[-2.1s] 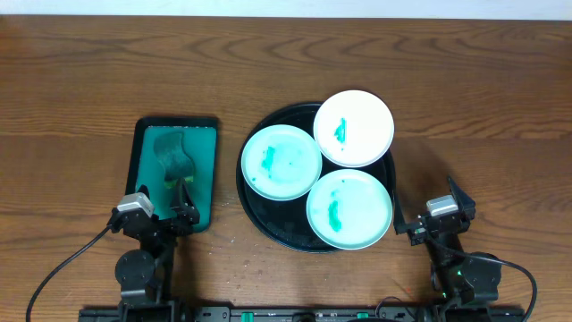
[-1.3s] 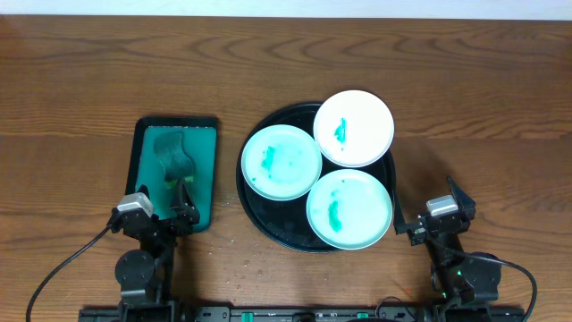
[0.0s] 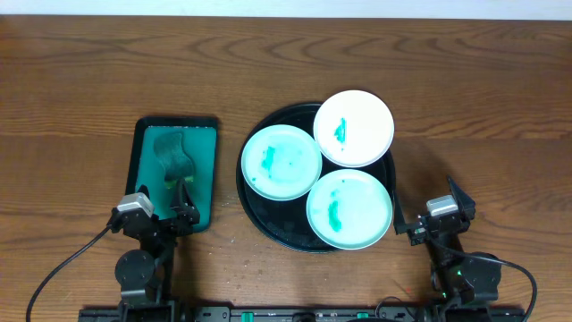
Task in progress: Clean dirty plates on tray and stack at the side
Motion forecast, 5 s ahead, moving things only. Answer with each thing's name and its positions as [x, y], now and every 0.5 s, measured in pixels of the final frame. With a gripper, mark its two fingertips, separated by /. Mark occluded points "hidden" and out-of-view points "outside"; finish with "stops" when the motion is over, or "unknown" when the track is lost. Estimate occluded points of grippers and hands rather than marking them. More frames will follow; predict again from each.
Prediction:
robot's left gripper: [148, 186]/[184, 180] [148, 186]/[184, 180] [148, 186]/[184, 180] [158, 187]/[193, 182] [175, 187]/[206, 175] [176, 203]/[208, 186] [175, 202]/[209, 188] [175, 200]/[209, 189] [175, 196]/[209, 185] stops
robot's right gripper: [396, 191]/[445, 177] [396, 191]/[445, 177] [396, 191]/[445, 177] [396, 191]/[445, 177] [396, 192]/[445, 178] [396, 192]/[445, 178] [396, 192]/[445, 178] [397, 191]/[446, 177] [389, 190]/[436, 172] [361, 146]/[393, 137] [325, 158]/[362, 153]

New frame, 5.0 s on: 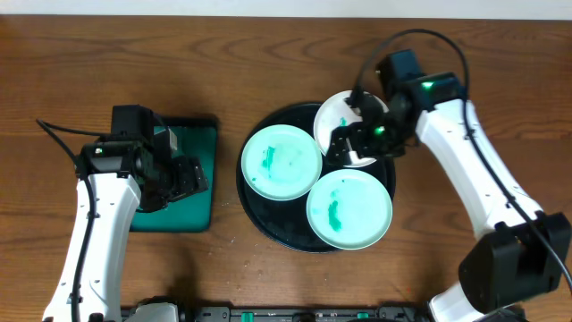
green sponge: [174, 158] [174, 158] [174, 158] [174, 158] [174, 158] [174, 158] [174, 158] [174, 158] [176, 157] [161, 123] [145, 105]
robot's left gripper: [175, 194]/[209, 183] [175, 195]/[209, 184] [175, 196]/[209, 184] [175, 196]/[209, 184] [175, 196]/[209, 184] [162, 186]/[192, 177] [170, 175]/[190, 169] [169, 161]/[186, 155] [175, 160]/[177, 159] [166, 128]/[168, 128] [145, 117]/[148, 116]
robot's right gripper: [326, 159]/[363, 154] [309, 141]/[349, 142] [294, 166]/[323, 171] [298, 160]/[320, 164] [312, 163]/[312, 163] [312, 164]/[312, 164] [313, 165]/[313, 165] stops

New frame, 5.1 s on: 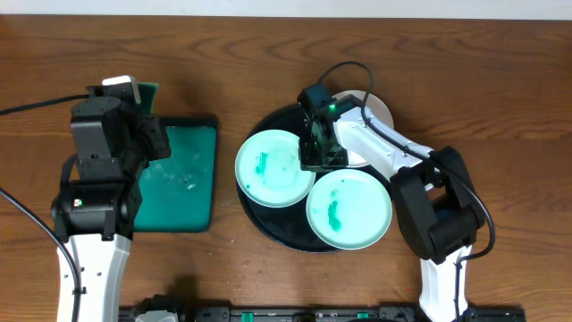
green sponge: [141, 103] [166, 157] [196, 164] [237, 166] [273, 167] [283, 167] [293, 167] [296, 166] [279, 162] [290, 161] [308, 159]
mint green plate: [275, 168] [275, 168] [284, 165] [286, 165] [288, 165] [291, 164] [295, 162] stops
mint green plate: [349, 209] [349, 209] [355, 210] [355, 211] [356, 211] [360, 210] [363, 209] stops
white plate: [354, 128] [354, 128] [357, 129] [357, 129] [359, 129] [364, 129] [369, 129] stops
robot's left gripper: [145, 117]/[148, 116] [160, 145]/[163, 144] [195, 164]/[198, 163] [224, 157]/[226, 156] [274, 167]/[276, 167] [302, 161]/[304, 160] [309, 165]/[310, 164] [289, 169]/[291, 169] [270, 162]/[273, 162] [293, 159]/[295, 159] [320, 157]/[322, 156]
robot's right gripper: [313, 169]/[313, 169] [314, 170]/[314, 170] [325, 174]/[325, 174] [325, 173]/[325, 173] [325, 173]/[325, 173] [336, 170]/[336, 170] stops

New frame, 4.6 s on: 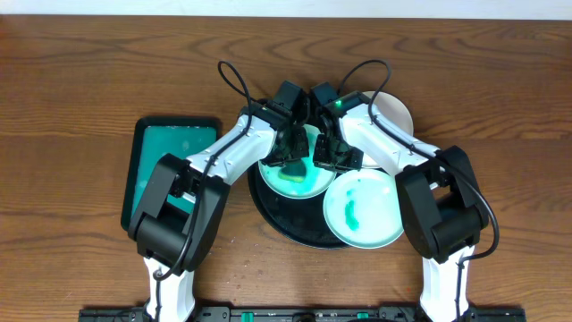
green sponge: [293, 160] [312, 158] [307, 167] [295, 171] [277, 164] [254, 153] [212, 153] [176, 177] [189, 203] stops
mint green plate: [299, 161] [299, 161] [299, 162] [298, 163] [297, 162] [297, 162] [291, 162] [279, 164] [284, 167] [302, 163] [284, 140]
mint green plate: [366, 208] [366, 208] [367, 208] [368, 207] [368, 208] [366, 208] [365, 204] [361, 196] stops
white plate: [374, 130] [374, 130] [374, 129] [374, 128] [374, 128] [374, 129] [366, 125] [351, 118] stops
round black tray: [326, 174] [326, 174] [327, 174] [328, 174] [327, 174] [326, 174] [323, 173] [316, 169] stops
robot's left gripper: [297, 159]/[299, 159] [321, 157]/[323, 157] [318, 171]/[320, 171] [297, 174]/[299, 174] [264, 165]/[266, 165] [255, 150]/[258, 150] [191, 150]/[194, 150] [166, 167]/[172, 165] [170, 170]/[176, 168] [158, 170]/[193, 159] [158, 172]/[193, 161]
robot's right gripper: [335, 170]/[335, 170] [335, 170]/[335, 170] [337, 170]/[337, 170] [335, 170]/[335, 170] [335, 170]/[335, 170] [334, 170]/[334, 170] [329, 167]/[329, 167] [315, 165]/[315, 165] [322, 167]/[322, 167] [346, 164]/[346, 164] [319, 138]/[319, 138]

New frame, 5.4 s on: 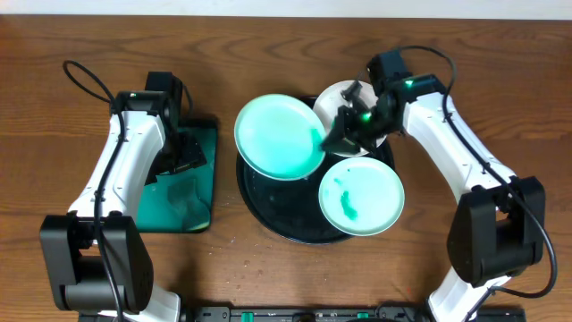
mint green plate: [280, 137] [296, 147] [307, 141] [307, 125] [301, 112] [303, 122] [312, 124] [291, 144] [317, 133] [397, 111] [450, 131]
robot's right gripper: [322, 149]/[322, 149] [363, 176]/[363, 176] [359, 139]/[359, 139] [346, 118]/[346, 118] [337, 102]/[337, 102] [319, 105]/[319, 105] [321, 102]/[321, 102] [307, 124]/[307, 124] [337, 128]/[337, 128] [438, 118]/[438, 118] [487, 153]/[487, 153]

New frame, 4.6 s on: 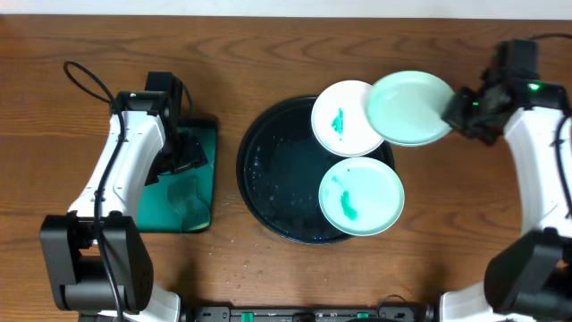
green sponge: [189, 203] [189, 203] [189, 203] [189, 203] [189, 203] [189, 203] [189, 203] [189, 203] [189, 196] [189, 188] [189, 182]
mint green plate: [411, 108] [456, 134] [460, 132] stops
mint green plate: [361, 196] [361, 196] [361, 196] [361, 196] [361, 196] [353, 193] [326, 186] [316, 177] stops
white plate: [351, 118] [351, 118] [351, 118] [351, 118] [351, 118] [349, 116] [340, 113] stops
robot's left gripper: [160, 178]/[196, 167] [160, 179]/[195, 168] [160, 180]/[195, 169] [160, 180]/[195, 169] [160, 180]/[195, 169] [160, 180]/[195, 169] [165, 177]/[194, 168] [178, 207]/[199, 200] [195, 200]/[198, 198] [190, 184]/[193, 183] [221, 173]/[223, 173]
robot's right gripper: [451, 121]/[451, 121] [488, 158]/[488, 158] [481, 135]/[495, 156] [429, 155]/[451, 168] [387, 179]/[406, 186] [391, 189]/[391, 189] [356, 185]/[356, 185] [353, 174]/[353, 174] stops

